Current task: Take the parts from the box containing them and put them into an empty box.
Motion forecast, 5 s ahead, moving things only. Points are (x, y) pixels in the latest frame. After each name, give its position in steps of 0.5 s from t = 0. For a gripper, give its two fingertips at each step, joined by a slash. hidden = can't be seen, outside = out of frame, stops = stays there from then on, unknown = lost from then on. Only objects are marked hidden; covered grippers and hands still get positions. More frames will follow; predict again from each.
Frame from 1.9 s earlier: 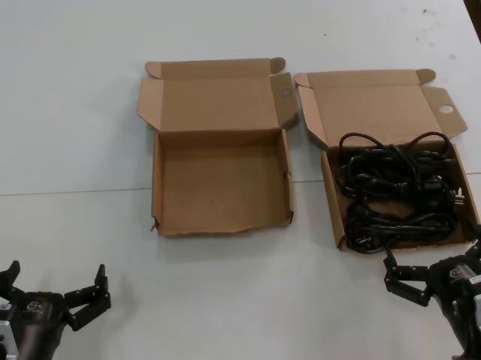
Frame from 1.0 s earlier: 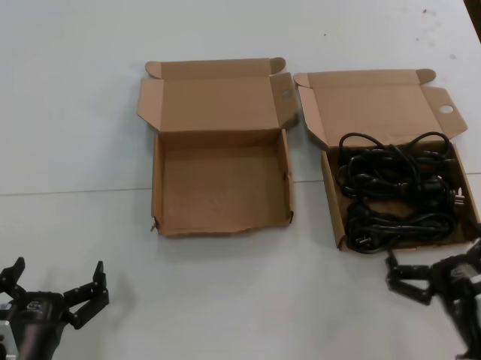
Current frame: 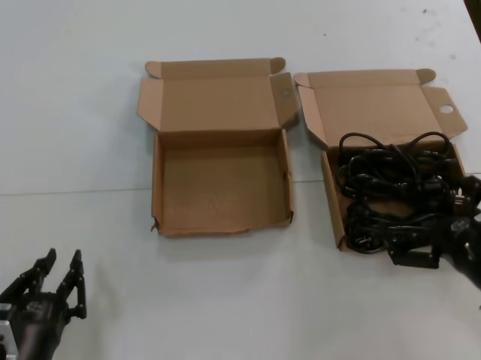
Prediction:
black coiled power cord: (399, 182) (399, 182) (399, 182) (399, 182) (399, 182) (399, 183) (399, 182) (397, 174) (396, 165) (368, 126) (282, 106)
left gripper: (53, 249)/(78, 250) (63, 250)/(69, 250) stops
right gripper: (386, 212)/(455, 165) (384, 205)/(423, 137) (377, 205)/(390, 138) (386, 203)/(390, 136) (392, 199)/(394, 143) (389, 192)/(388, 161) (386, 180)/(385, 170) (383, 163)/(382, 155) (381, 147)/(379, 140) (356, 100)/(354, 93) (271, 79)/(269, 72)

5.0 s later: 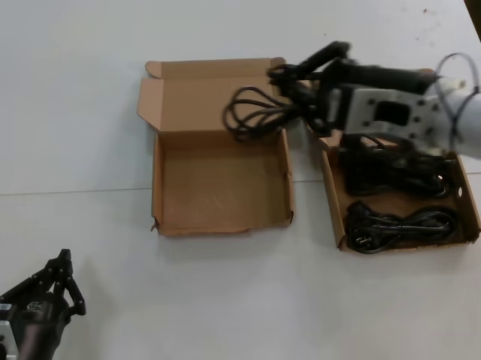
black coiled power cord: (282, 106) (240, 132) (232, 155) (229, 167) stops
left gripper: (64, 250)/(68, 250) (64, 250)/(68, 250) (64, 250)/(68, 250) (64, 250)/(68, 250) (64, 250)/(68, 250) (64, 250)/(68, 250) (55, 249)/(77, 250) (39, 251)/(90, 254) (24, 257)/(99, 260) (19, 259)/(101, 263) (17, 261)/(102, 264)
right gripper: (271, 79)/(269, 72) (228, 106)/(226, 100) (222, 129)/(221, 124) (218, 139)/(228, 124) (231, 160)/(252, 107) (240, 168)/(275, 100) (248, 175)/(293, 103) (266, 184)/(323, 118) (293, 195)/(360, 140) (327, 214)/(399, 169) (362, 235)/(439, 199)

